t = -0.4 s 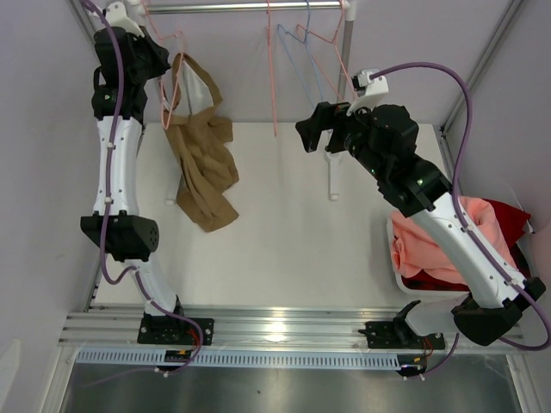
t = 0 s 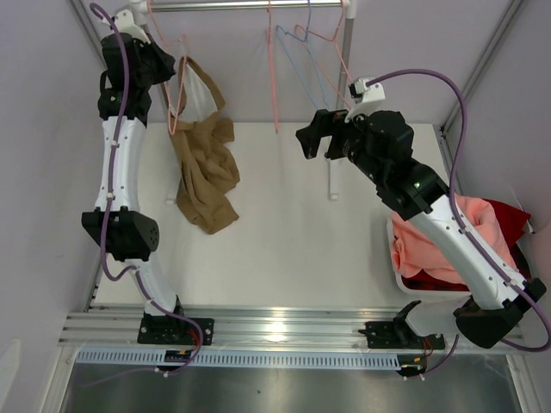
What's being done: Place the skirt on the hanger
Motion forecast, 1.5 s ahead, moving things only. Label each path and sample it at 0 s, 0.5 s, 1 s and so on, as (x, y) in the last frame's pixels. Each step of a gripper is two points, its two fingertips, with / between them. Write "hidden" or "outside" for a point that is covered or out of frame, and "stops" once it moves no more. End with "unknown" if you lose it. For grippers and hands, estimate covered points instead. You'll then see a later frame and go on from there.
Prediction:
pink wire hanger: (175, 73) (181, 77) (190, 76) (189, 76)
robot's left gripper: (173, 59)/(173, 59) (184, 79)/(205, 73) (164, 116)/(189, 113) (179, 173)/(200, 171)
robot's right gripper: (299, 131)/(331, 125) (308, 138)/(341, 133) (319, 172)/(351, 170) (317, 186)/(348, 185)

